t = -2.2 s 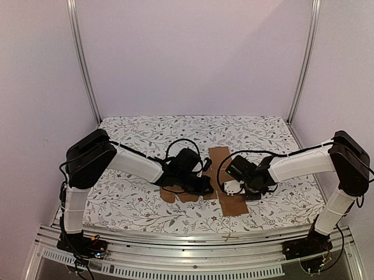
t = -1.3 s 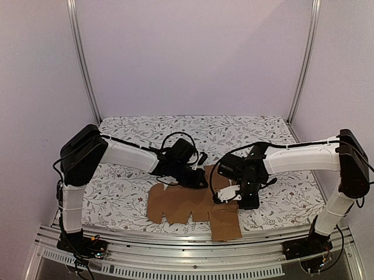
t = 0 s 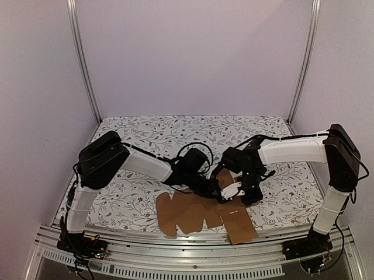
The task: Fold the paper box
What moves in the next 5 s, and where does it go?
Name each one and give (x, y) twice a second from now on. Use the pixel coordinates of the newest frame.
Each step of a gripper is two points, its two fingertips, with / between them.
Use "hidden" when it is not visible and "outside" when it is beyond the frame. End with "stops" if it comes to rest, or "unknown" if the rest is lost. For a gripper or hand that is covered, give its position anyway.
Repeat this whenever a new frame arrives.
brown cardboard box blank: (207, 209) (210, 211) (212, 211) (211, 205) (211, 205) (211, 205) (208, 202) (205, 200) (203, 198) (207, 197) (207, 196)
robot's left gripper: (222, 197)/(222, 197) (223, 197)/(223, 197) (224, 197)/(224, 197) (220, 192)/(224, 192) (226, 155)/(235, 158) (223, 171)/(231, 174) (233, 174)/(233, 175) (213, 165)/(213, 165) (195, 161)/(195, 161) (196, 160)/(196, 160) (198, 163)/(198, 162)
robot's right gripper: (248, 204)/(247, 200) (252, 203)/(249, 198) (251, 202)/(248, 198) (256, 192)/(252, 182) (269, 186)/(269, 176) (267, 188)/(269, 179) (266, 188)/(269, 178) (269, 163)/(275, 159) (251, 164)/(255, 164) (239, 163)/(242, 165) (230, 160)/(232, 163)

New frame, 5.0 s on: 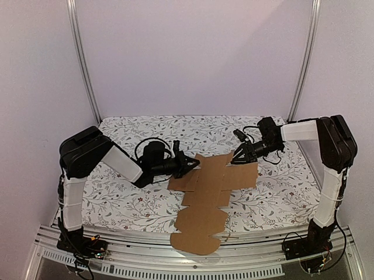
brown cardboard box blank: (207, 196) (205, 194) (203, 192) (203, 193) (206, 197) (211, 202) (214, 207) stops
robot's left gripper: (199, 162)/(199, 162) (201, 164)/(201, 164) (203, 165)/(203, 165) (203, 167)/(203, 167) (204, 169)/(204, 169) (206, 172)/(206, 172) (205, 174)/(209, 173) (221, 169)/(224, 169) (223, 187)/(224, 187) (219, 181)/(220, 181) (216, 176)/(217, 176)
robot's right gripper: (230, 159)/(232, 162) (228, 155)/(229, 161) (225, 157)/(226, 164) (226, 155)/(225, 162) (225, 156)/(226, 163) (225, 169)/(230, 174) (225, 176)/(230, 179) (226, 174)/(233, 177) (248, 169)/(254, 170) (252, 178)/(256, 179) (247, 181)/(250, 181)

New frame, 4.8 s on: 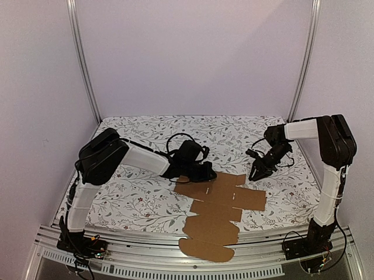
robot's left gripper: (216, 176)/(216, 176) (216, 176)/(217, 176) (217, 176)/(217, 176) (217, 176)/(217, 176) (216, 176)/(216, 176) (216, 175)/(216, 175) (215, 175)/(215, 175) (203, 176)/(208, 175) (195, 174)/(199, 173) (204, 172)/(204, 172) (213, 174)/(213, 174)
robot's right gripper: (250, 179)/(253, 180) (240, 177)/(242, 177) (235, 178)/(237, 178) (235, 180)/(238, 179) (235, 180)/(237, 177) (233, 178)/(234, 176) (229, 178)/(230, 177) stops

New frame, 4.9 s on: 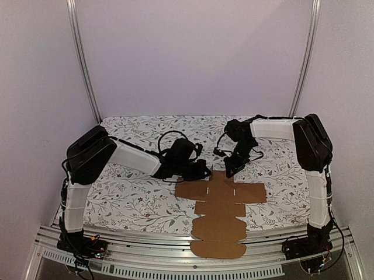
brown cardboard box blank: (220, 206) (220, 206) (220, 206) (221, 206) (222, 206) (227, 207) (228, 208) (226, 207) (223, 206) (221, 203) (221, 203)
robot's left gripper: (210, 173)/(210, 173) (217, 176)/(217, 176) (197, 170)/(205, 171) (178, 202)/(188, 202) (174, 193)/(184, 191) (187, 187)/(187, 187) (195, 180)/(195, 180) (194, 177)/(194, 177) (180, 179)/(186, 180) (193, 190)/(201, 191) (194, 192)/(203, 193)
robot's right gripper: (228, 178)/(229, 177) (228, 178)/(229, 177) (229, 177)/(231, 176) (228, 177)/(231, 176) (232, 172)/(236, 170) (233, 169)/(238, 166) (240, 167)/(244, 162) (239, 173)/(242, 171) (241, 171)/(241, 171) (240, 169)/(240, 169) (239, 166)/(239, 166)

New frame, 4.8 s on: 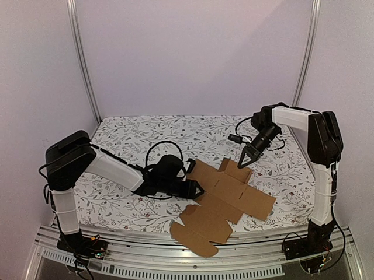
robot's left gripper: (194, 191)/(203, 192) (199, 196)/(204, 196) (205, 197)/(205, 197) (198, 192)/(199, 192) (196, 191)/(196, 191) (194, 193)/(198, 194) (197, 196)/(200, 196) (201, 192)/(205, 193) (198, 197)/(202, 198) (192, 199)/(197, 200) (188, 197)/(188, 197)
robot's right gripper: (240, 167)/(240, 167) (240, 164)/(240, 164) (240, 164)/(241, 164) (237, 153)/(241, 150) (220, 181)/(222, 180) (221, 187)/(222, 187) stops

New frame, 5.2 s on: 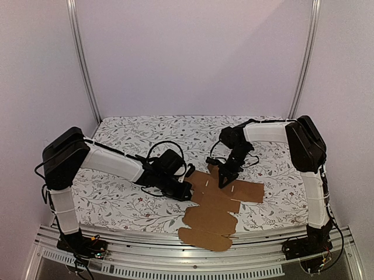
brown cardboard box blank: (216, 203) (216, 203) (220, 202) (223, 201) (223, 201) (223, 200) (223, 201) (223, 201) (226, 198) (226, 195) (222, 195)
robot's left gripper: (192, 199)/(192, 199) (196, 198)/(196, 198) (199, 197)/(199, 197) (198, 198)/(198, 198) (196, 201)/(196, 201) (198, 201)/(198, 201) (212, 200)/(212, 200) (216, 201)/(216, 201) (217, 200)/(217, 200) (218, 197)/(218, 197) (219, 194)/(219, 194)
robot's right gripper: (221, 188)/(222, 187) (221, 188)/(222, 187) (224, 188)/(228, 185) (237, 195)/(238, 194) (231, 203)/(231, 202) (231, 203)/(231, 202) (233, 203)/(233, 202) (233, 203)/(233, 202) (240, 190)/(241, 188) (252, 182)/(257, 179) (252, 189)/(258, 186)

